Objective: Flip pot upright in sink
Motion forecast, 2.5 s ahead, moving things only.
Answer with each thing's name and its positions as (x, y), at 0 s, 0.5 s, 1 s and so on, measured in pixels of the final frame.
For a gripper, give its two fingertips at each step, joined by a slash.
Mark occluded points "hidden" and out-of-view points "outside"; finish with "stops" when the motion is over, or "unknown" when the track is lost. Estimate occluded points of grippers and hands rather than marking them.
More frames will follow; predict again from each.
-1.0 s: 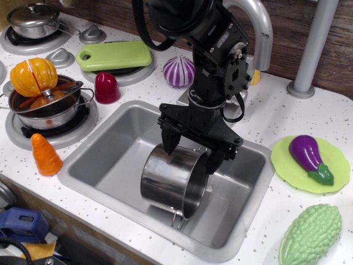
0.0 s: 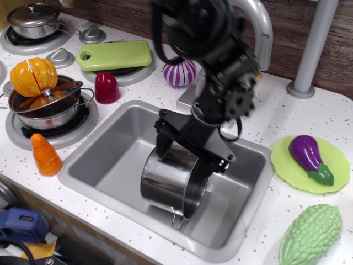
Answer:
steel pot: (174, 181) (174, 182) (171, 179) (178, 185) (174, 182) (166, 178)
black gripper: (160, 156)/(196, 181) (154, 158)/(189, 186) (146, 152)/(174, 173) (150, 159)/(164, 168) (146, 157)/(151, 159) (139, 152)/(144, 154)

